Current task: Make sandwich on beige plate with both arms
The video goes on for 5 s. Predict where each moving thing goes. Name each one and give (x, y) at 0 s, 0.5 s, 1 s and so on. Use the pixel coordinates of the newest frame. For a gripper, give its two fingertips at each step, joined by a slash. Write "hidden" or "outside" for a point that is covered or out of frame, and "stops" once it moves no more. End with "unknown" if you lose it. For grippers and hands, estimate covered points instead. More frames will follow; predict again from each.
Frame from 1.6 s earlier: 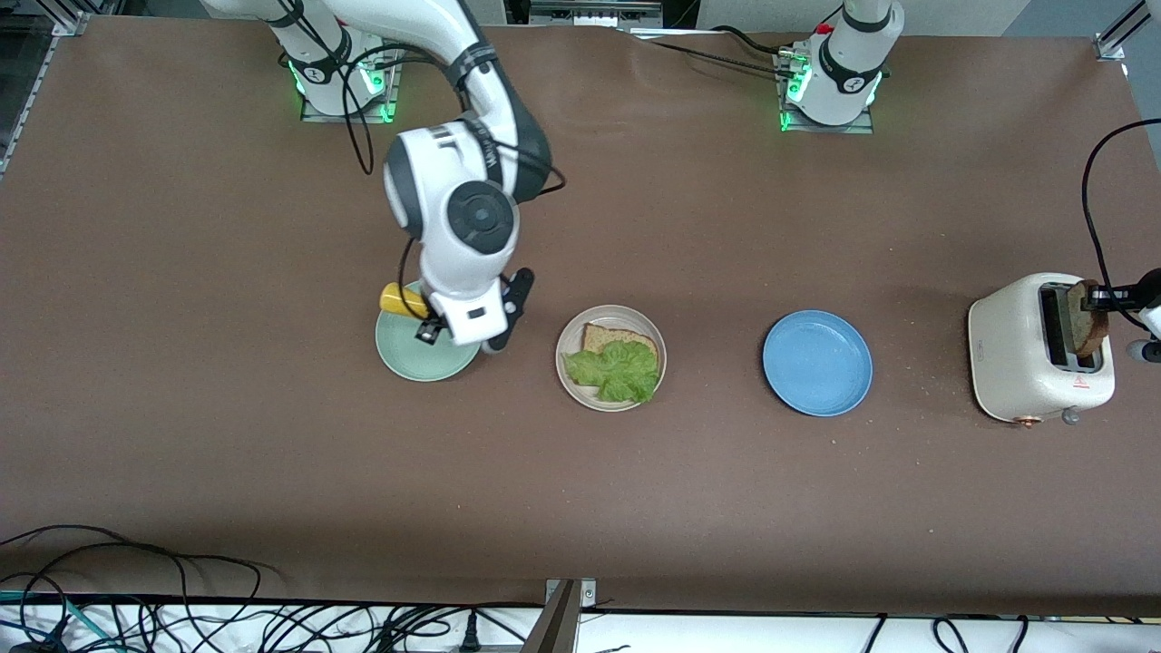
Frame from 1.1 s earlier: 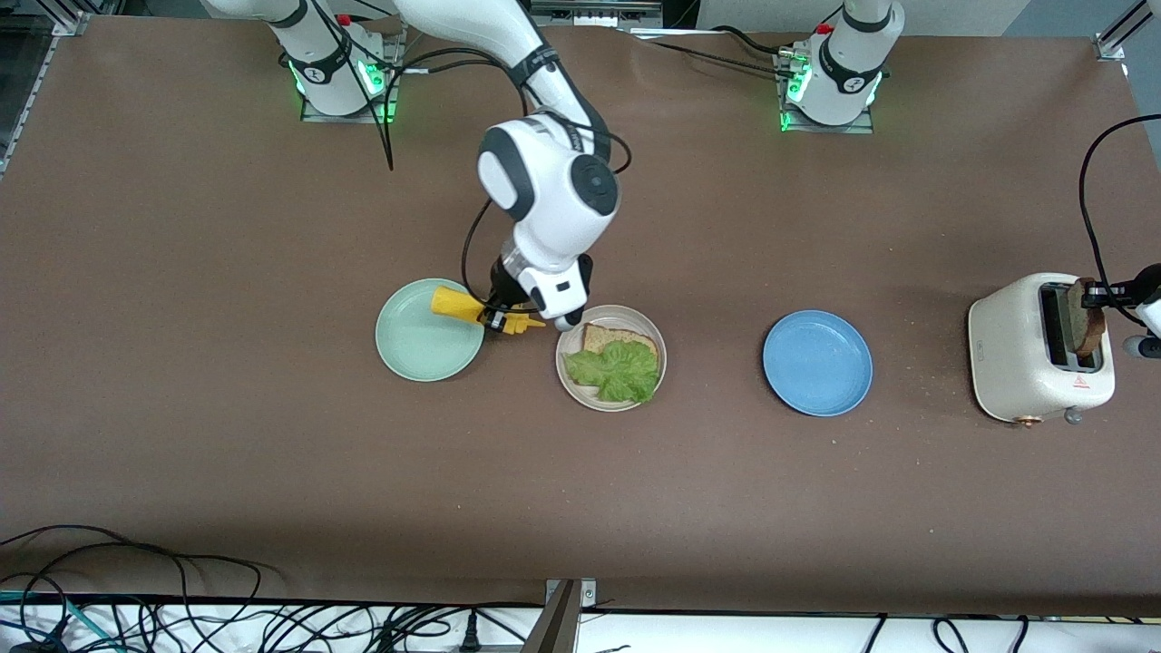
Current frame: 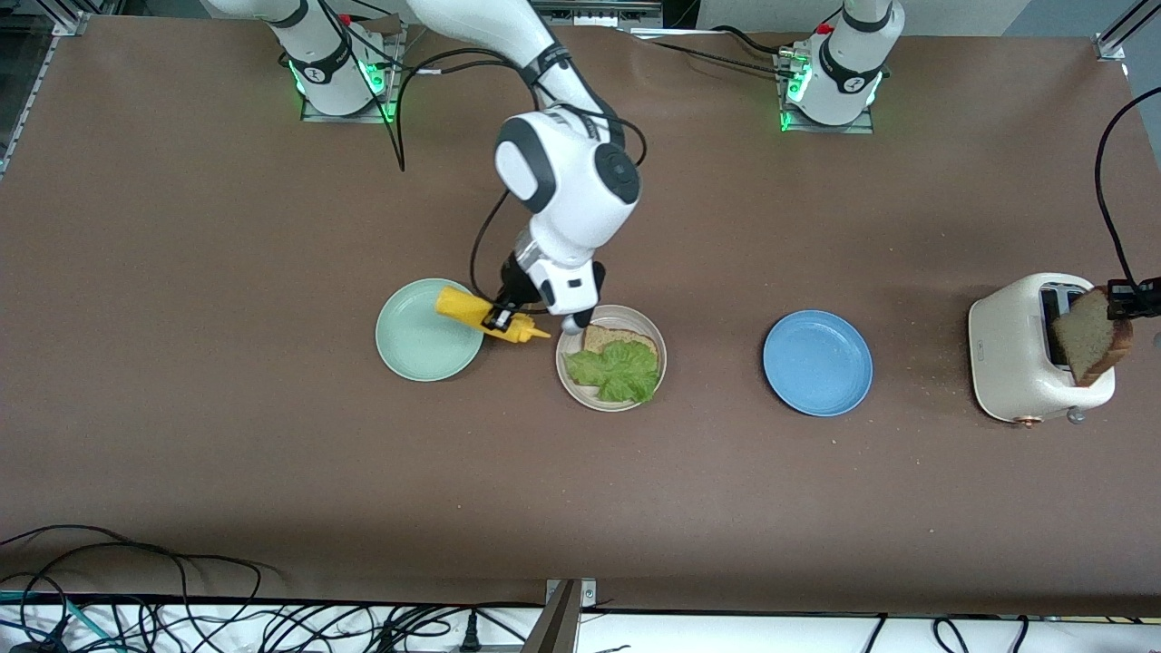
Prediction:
yellow mustard bottle: (484, 316) (419, 339) (360, 351) (314, 342) (286, 333) (293, 321) (303, 319) (323, 325) stops
slice of toast: (1088, 336) (1002, 348) (921, 354) (852, 348) (803, 344) (773, 340) (695, 327) (637, 334) (616, 349) (606, 350) (597, 347)
robot's left gripper: (1112, 313)/(1118, 314) (1033, 324)/(1038, 326) (936, 324)/(941, 326) (865, 321)/(869, 323) (825, 319)/(828, 321) (802, 316)/(805, 318) (721, 311)/(724, 312) (660, 318)/(662, 318) (633, 333)/(636, 333) (626, 331)/(628, 331) (612, 328)/(615, 328)
robot's right gripper: (486, 326)/(488, 322) (397, 347)/(400, 342) (335, 351)/(339, 346) (308, 341)/(311, 335) (283, 337)/(285, 331) (296, 322)/(296, 316) (306, 320)/(306, 314) (329, 329)/(329, 323) (342, 332)/(342, 326) (334, 337)/(334, 323) (314, 356)/(316, 308)

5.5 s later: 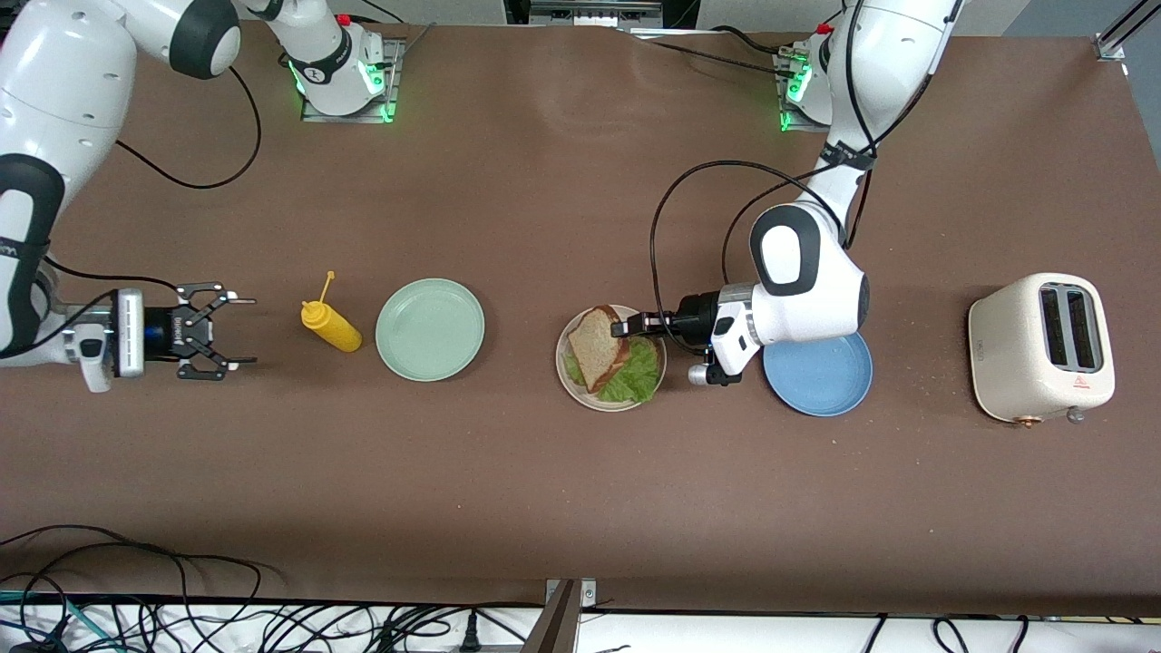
robot's left gripper: (612, 330)/(614, 330) (616, 338)/(619, 338) (627, 344)/(636, 345) (652, 348)/(681, 356) (701, 349)/(739, 362) (768, 333)/(815, 351) (827, 298)/(880, 315) (884, 250)/(943, 265) (931, 232)/(997, 246) (957, 214)/(1033, 225) (965, 210)/(1044, 219)
robot's right gripper: (259, 357)/(258, 303) (206, 351)/(206, 295) (178, 353)/(194, 301) (186, 346)/(227, 306) (174, 322)/(234, 288) (168, 322)/(229, 289) (168, 322)/(229, 289) (168, 322)/(228, 289) (168, 321)/(228, 289) (164, 312)/(224, 281) (208, 293)/(272, 265)

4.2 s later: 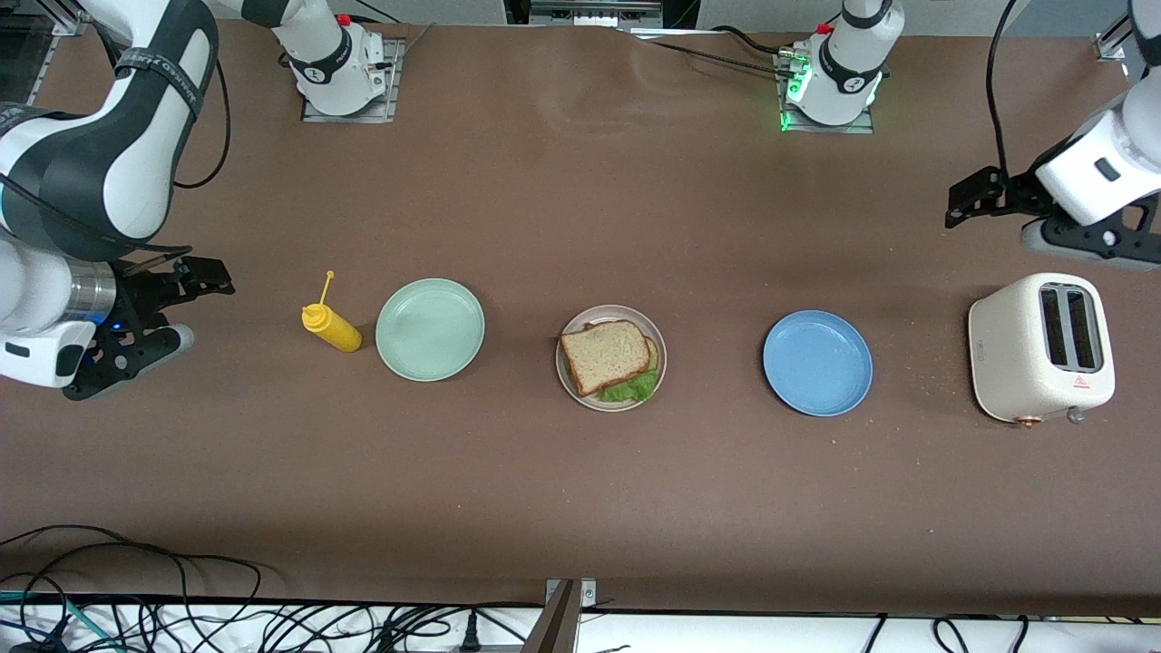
robot's left gripper: (949, 221)/(1019, 234) (954, 209)/(1032, 220) (969, 207)/(1047, 216) (987, 208)/(1063, 215) (980, 207)/(1056, 215) (978, 208)/(1053, 216) (969, 219)/(1042, 227) (983, 218)/(1058, 226) stops
robot's right gripper: (167, 319)/(227, 287) (174, 310)/(234, 278) (218, 294)/(282, 269) (224, 291)/(290, 274) (200, 281)/(268, 273) (132, 244)/(201, 243) (89, 216)/(159, 218) (95, 211)/(168, 212) (77, 209)/(150, 212) stops

